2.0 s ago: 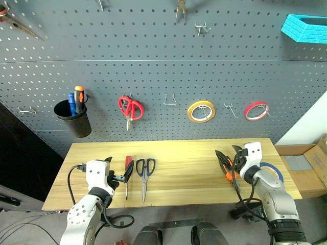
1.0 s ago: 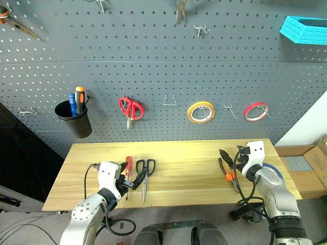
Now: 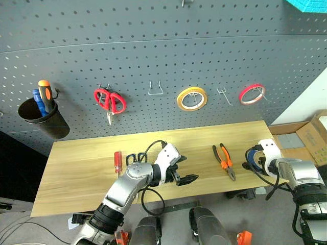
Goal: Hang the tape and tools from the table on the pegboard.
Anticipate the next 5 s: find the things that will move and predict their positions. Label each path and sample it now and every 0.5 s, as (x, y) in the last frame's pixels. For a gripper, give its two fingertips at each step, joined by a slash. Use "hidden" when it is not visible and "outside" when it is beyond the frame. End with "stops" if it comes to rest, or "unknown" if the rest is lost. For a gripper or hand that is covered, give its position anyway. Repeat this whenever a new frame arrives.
blue tape roll: (261, 160) (264, 158) (261, 156) (261, 152) (249, 116) (228, 107) (211, 104) (208, 106) (213, 107) (221, 105) (227, 97)
orange and black pliers: (224, 161) (225, 158) (228, 159) (228, 162) (208, 157) (206, 158) (214, 161) (218, 164) (220, 165) (225, 165) (228, 160)
blue-handled scissors: (136, 172) (136, 168) (138, 167) (139, 170) (125, 181) (123, 183) (131, 180) (135, 179) (137, 177) (140, 173) (140, 168)
red-handled screwdriver: (119, 171) (118, 167) (119, 165) (121, 168) (106, 184) (105, 186) (114, 182) (117, 180) (119, 178) (122, 173) (122, 167)
left gripper: (187, 158)/(199, 176) (181, 163)/(195, 181) (177, 154)/(191, 170) (176, 130)/(190, 146) (183, 117)/(198, 135) (164, 110)/(182, 125) (154, 115)/(172, 128) (150, 116)/(169, 130) (149, 122)/(168, 135) (152, 149)/(169, 164) (163, 167)/(179, 187)
right gripper: (254, 151)/(243, 164) (255, 149)/(244, 161) (253, 153)/(249, 156) (252, 149)/(248, 151) (244, 117)/(235, 119) (223, 110)/(215, 113) (207, 109)/(199, 113) (204, 110)/(196, 115) (211, 117)/(200, 127) (226, 150)/(216, 162) (230, 154)/(221, 162)

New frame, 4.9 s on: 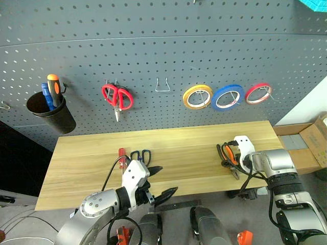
orange and black pliers: (228, 161) (227, 159) (214, 161) (189, 139) (163, 75) (152, 37) (160, 48) (165, 67) (169, 76) (170, 80) (171, 83)
left gripper: (163, 167)/(178, 187) (165, 167)/(180, 188) (155, 152)/(171, 169) (141, 133)/(160, 146) (136, 127)/(158, 139) (133, 125)/(157, 136) (130, 127)/(154, 137) (128, 127)/(152, 137) (128, 129)/(151, 138) (131, 148)/(153, 154) (137, 167)/(156, 170)
right gripper: (231, 154)/(221, 163) (228, 155)/(222, 159) (217, 157)/(210, 165) (194, 136)/(186, 148) (171, 75)/(157, 88) (161, 38)/(143, 50) (169, 48)/(152, 58) (174, 69)/(157, 78) (178, 74)/(156, 85) (182, 115)/(167, 130) (184, 156)/(176, 174)

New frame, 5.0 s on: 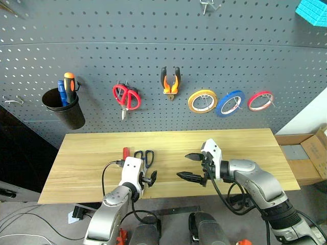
blue tape roll: (230, 103) (232, 103) (232, 103) (232, 103) (231, 103) (234, 103) (238, 104) (240, 105) (239, 104) stops
orange and black pliers: (171, 83) (172, 83) (172, 84) (171, 83) (171, 83) (174, 83) (177, 83) (179, 83) (178, 83) (177, 83) (175, 83)
blue-handled scissors: (144, 168) (144, 168) (144, 167) (144, 166) (143, 165) (136, 150) (135, 132) (140, 118) (137, 112) (133, 106) (132, 105)
left gripper: (137, 167)/(156, 170) (138, 170)/(155, 172) (139, 169)/(153, 171) (139, 171)/(148, 172) (139, 172)/(144, 173) (133, 157)/(138, 158) (133, 140)/(138, 141) (138, 127)/(143, 129) (134, 122)/(140, 124) (130, 118)/(137, 119) (132, 115)/(138, 116)
right gripper: (184, 156)/(176, 174) (184, 157)/(175, 176) (184, 156)/(175, 175) (184, 153)/(175, 171) (184, 150)/(175, 166) (183, 139)/(174, 155) (183, 127)/(173, 143) (182, 119)/(172, 135) (184, 117)/(173, 133) (186, 116)/(174, 131) (187, 116)/(176, 131)

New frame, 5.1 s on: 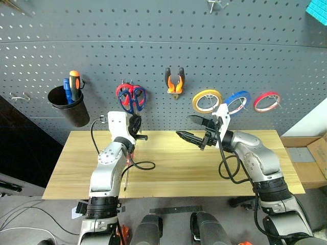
blue tape roll: (236, 104) (233, 103) (233, 103) (234, 103) (234, 102) (235, 102) (238, 106) (238, 109) (234, 107) (234, 108) (228, 110)
orange and black pliers: (175, 83) (172, 83) (172, 82) (172, 82) (172, 81) (173, 81) (178, 84) (179, 87) (174, 86) (175, 87) (172, 90)
blue-handled scissors: (132, 105) (126, 108) (128, 107) (128, 107) (127, 106) (128, 106) (135, 106) (135, 108) (131, 109) stops
red-handled screwdriver: (129, 165) (127, 166) (127, 166) (127, 165) (125, 166) (105, 146) (76, 93) (53, 46) (67, 66) (67, 99) (71, 104)
left gripper: (132, 115)/(138, 116) (113, 135)/(131, 136) (114, 149)/(130, 151) (120, 158)/(134, 159) (123, 160)/(129, 161) (103, 143)/(109, 144) (73, 96)/(83, 95) (49, 50)/(61, 51) (62, 70)/(75, 70) (55, 66)/(88, 70) (124, 126)/(144, 135)
right gripper: (187, 116)/(176, 132) (188, 122)/(177, 137) (188, 126)/(177, 141) (187, 129)/(176, 145) (187, 130)/(177, 145) (181, 126)/(172, 144) (170, 108)/(162, 130) (163, 85)/(151, 107) (163, 84)/(150, 106) (166, 94)/(152, 118) (181, 117)/(172, 135)

